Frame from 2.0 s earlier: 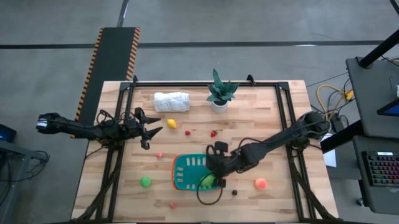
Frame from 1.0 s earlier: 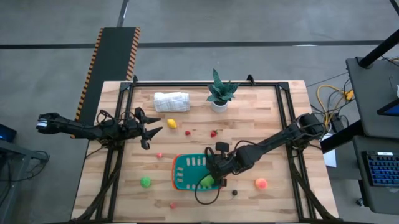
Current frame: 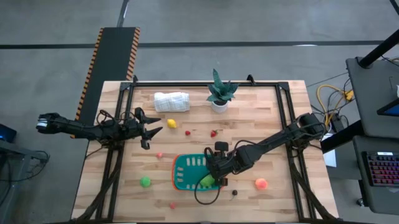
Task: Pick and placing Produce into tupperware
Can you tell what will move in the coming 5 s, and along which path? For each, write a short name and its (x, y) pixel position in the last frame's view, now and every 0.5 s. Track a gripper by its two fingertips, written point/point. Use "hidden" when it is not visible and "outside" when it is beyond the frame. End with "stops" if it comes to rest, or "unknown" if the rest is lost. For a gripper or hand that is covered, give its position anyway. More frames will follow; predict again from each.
robot's right gripper: (211, 167)/(211, 161) (207, 166)/(208, 158) (211, 181)/(209, 166) (225, 188)/(221, 173) (252, 198)/(245, 183) (244, 190)/(240, 172) (260, 191)/(258, 173) (265, 188)/(264, 171) (261, 191)/(260, 174) stops

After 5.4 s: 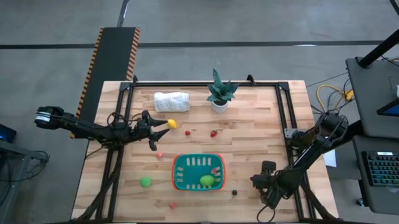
peach: hidden hidden hidden hidden hidden hidden hidden (253, 177) (254, 181) (262, 196) (264, 200)
robot's right gripper: (259, 191)/(260, 175) (259, 191)/(260, 175) (259, 191)/(260, 176) (259, 188)/(260, 179) (259, 188)/(260, 179) (258, 187)/(258, 177) (251, 184)/(251, 173) (250, 185)/(248, 173) (251, 191)/(248, 179) (269, 217)/(259, 205) (268, 215)/(258, 204)

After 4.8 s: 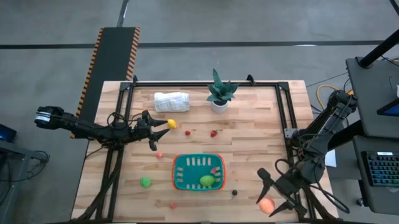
peach: (267, 205) (254, 184) (255, 160) (256, 146) (251, 161) (247, 170) (240, 173) (230, 164) (221, 156) (214, 155) (208, 154)
robot's right gripper: (269, 216)/(258, 205) (250, 192)/(246, 179) (245, 161)/(248, 149) (248, 149)/(253, 139) (245, 168)/(246, 156) (248, 187)/(245, 174) (235, 180)/(233, 168) (227, 173)/(224, 161) (214, 160)/(213, 148) (202, 158)/(199, 145) (199, 160)/(197, 148)

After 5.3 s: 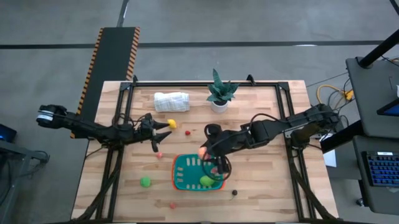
peach: (204, 153) (207, 155) (209, 157) (209, 159) (201, 164) hidden hidden hidden hidden hidden hidden
robot's right gripper: (203, 160)/(201, 149) (207, 160)/(205, 150) (207, 163)/(206, 153) (207, 165)/(207, 155) (199, 169)/(199, 160) (206, 177)/(203, 167) (206, 175)/(202, 166) (208, 172)/(205, 163) (212, 171)/(209, 161) (212, 167)/(210, 157) (212, 167)/(210, 157)

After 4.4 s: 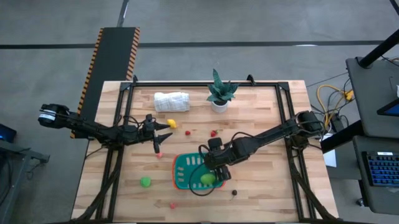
robot's right gripper: (212, 167)/(209, 157) (212, 167)/(210, 157) (213, 168)/(210, 156) (212, 168)/(210, 156) (221, 181)/(217, 170) (226, 185)/(222, 173) (230, 190)/(226, 179) (234, 197)/(230, 185) (234, 197)/(231, 186) (237, 201)/(233, 189) (242, 207)/(239, 195)

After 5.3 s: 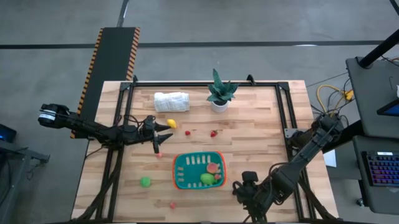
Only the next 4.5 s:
robot's right gripper: (244, 208)/(242, 197) (248, 209)/(247, 197) (252, 204)/(253, 193) (251, 205)/(252, 194) (246, 200)/(247, 190) (244, 200)/(245, 190) (239, 203)/(240, 192) (235, 199)/(237, 189) (233, 199)/(234, 189) (232, 198)/(233, 188)

